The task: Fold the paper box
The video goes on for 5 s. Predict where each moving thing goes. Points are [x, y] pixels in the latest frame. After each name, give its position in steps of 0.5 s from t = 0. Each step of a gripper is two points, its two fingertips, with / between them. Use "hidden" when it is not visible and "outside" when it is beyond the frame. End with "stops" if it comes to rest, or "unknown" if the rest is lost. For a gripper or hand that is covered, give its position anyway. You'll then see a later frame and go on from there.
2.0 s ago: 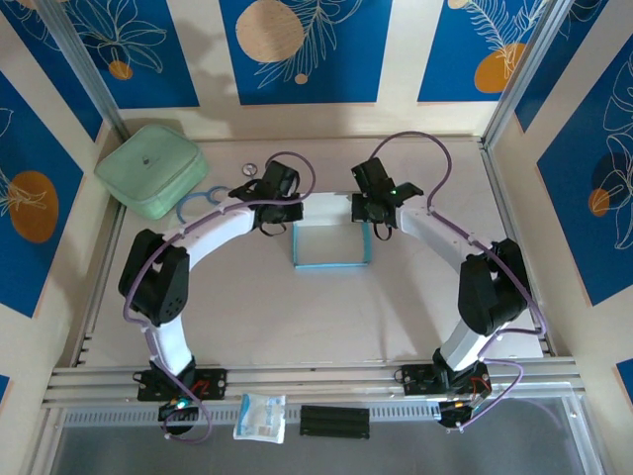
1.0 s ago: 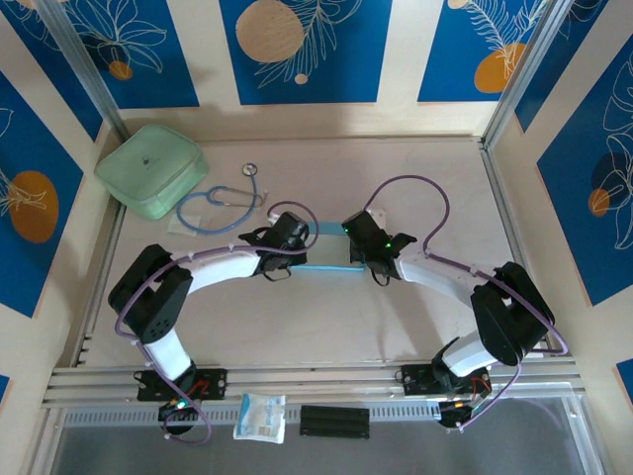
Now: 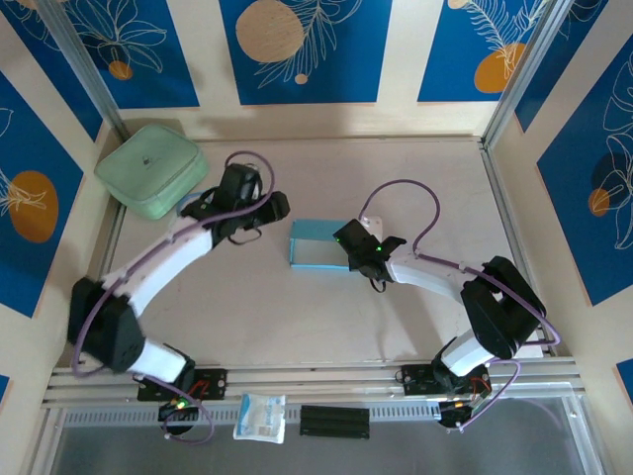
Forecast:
robot's left gripper: [266, 213]/[285, 207] [293, 232]/[301, 229] [295, 233]/[302, 231] [296, 232]/[304, 230] [297, 233]/[304, 231] [292, 241]/[304, 239] [280, 230]/[299, 229] [290, 241]/[301, 240] [290, 241]/[303, 240] [282, 234]/[301, 231] [287, 239]/[299, 237]
robot's right gripper: [371, 252]/[371, 252] [366, 254]/[368, 254] [343, 265]/[368, 263] [373, 230]/[392, 239] [362, 237]/[370, 241] [361, 243]/[367, 245] [359, 238]/[366, 239] [360, 240]/[376, 239] [358, 240]/[364, 240] [352, 233]/[367, 234] [348, 233]/[357, 233]

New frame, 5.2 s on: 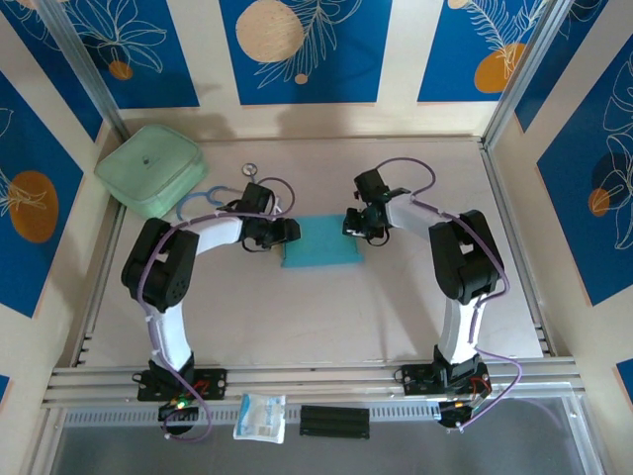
light blue paper box: [320, 240] [318, 237] [321, 237] [315, 229] [308, 221] [301, 214] [309, 231] [318, 249] [324, 263] stops
robot's left gripper: [284, 241]/[299, 237] [275, 237]/[296, 226] [295, 230]/[304, 220] [303, 221]/[307, 216] [292, 214]/[297, 208] [286, 211]/[291, 204] [275, 208]/[288, 189] [209, 195]/[237, 193] [216, 221]/[244, 223] [226, 225]/[253, 227] [252, 233]/[271, 237]
robot's right gripper: [349, 233]/[355, 234] [353, 235]/[355, 236] [357, 235]/[358, 236] [357, 227]/[368, 233] [304, 258]/[319, 227] [306, 227]/[313, 206] [317, 221]/[320, 213] [330, 239]/[330, 231] [328, 268]/[327, 248] [326, 270]/[324, 238] [327, 223]/[345, 203]

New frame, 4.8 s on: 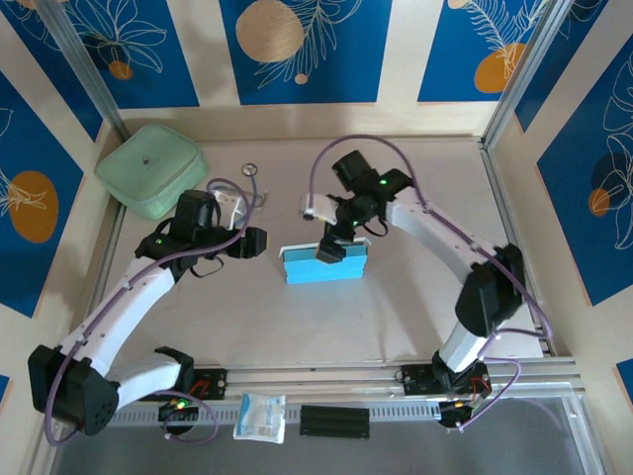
robot's left gripper: [243, 234]/[266, 238] [265, 245]/[283, 250] [273, 252]/[287, 254] [282, 250]/[291, 251] [283, 252]/[290, 252] [281, 254]/[289, 254] [272, 249]/[285, 251] [272, 233]/[284, 235] [273, 225]/[285, 224] [276, 242]/[289, 240] [282, 267]/[291, 268]
robot's right gripper: [319, 254]/[323, 221] [354, 235]/[375, 232] [361, 234]/[372, 233] [363, 239]/[368, 239] [363, 241]/[368, 240] [363, 243]/[366, 242] [363, 242]/[365, 241] [362, 242]/[364, 241] [365, 259]/[368, 258] [363, 262]/[365, 261] [362, 257]/[362, 257]

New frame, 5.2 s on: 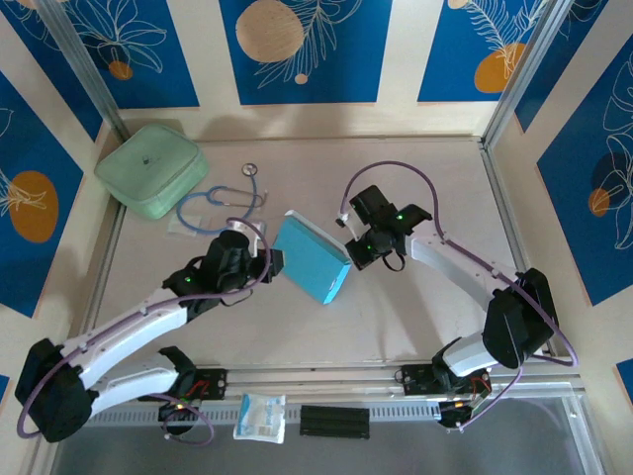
light blue paper box: [312, 257] [307, 257] [308, 254] [308, 254] [306, 253] [308, 247] [307, 247] [308, 243] [309, 239] [312, 241] [316, 244]
robot's left gripper: [271, 253]/[281, 254] [248, 220]/[260, 224] [256, 238]/[266, 241] [258, 236]/[269, 239] [260, 226]/[269, 229] [265, 229]/[265, 229] [266, 230]/[267, 230] [269, 230]/[269, 230] [272, 222]/[272, 222] [273, 227]/[273, 227] [276, 228]/[276, 228]
robot's right gripper: [357, 254]/[357, 254] [349, 238]/[349, 238] [351, 236]/[351, 236] [350, 236]/[350, 236] [349, 235]/[349, 235] [349, 231]/[349, 231] [349, 227]/[349, 227] [349, 226]/[349, 226] [352, 221]/[352, 221] [351, 221]/[351, 221] [356, 225]/[356, 225]

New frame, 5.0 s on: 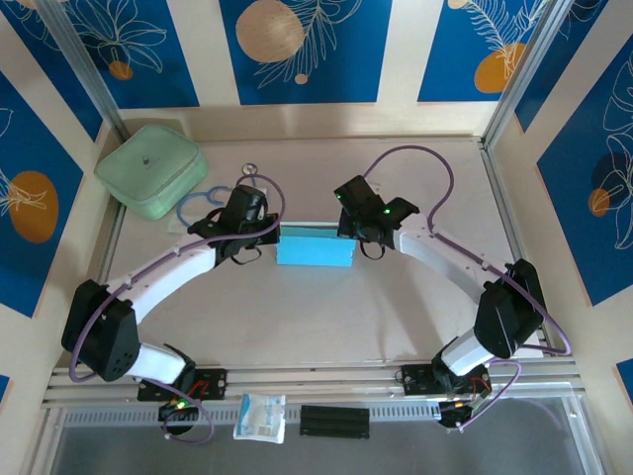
light blue paper box: [316, 244] [318, 245] [321, 246] [323, 246] [325, 247] [325, 247] [326, 247] [326, 247] [327, 248] stops
robot's left gripper: [276, 228]/[277, 228] [279, 229]/[280, 228] [283, 231]/[283, 231] [284, 232]/[285, 232] [285, 233]/[285, 233] [285, 232]/[285, 232] [285, 233]/[285, 233] [286, 232]/[287, 232] [287, 232]/[287, 232] stops
robot's right gripper: [356, 225]/[356, 225] [358, 227]/[358, 227] [364, 230]/[367, 231] [366, 231]/[378, 232] [368, 222]/[379, 222] [362, 228]/[373, 227] [367, 228]/[372, 228] [370, 228]/[370, 228] [367, 234]/[367, 234] [374, 236]/[374, 236] [374, 239]/[381, 240]

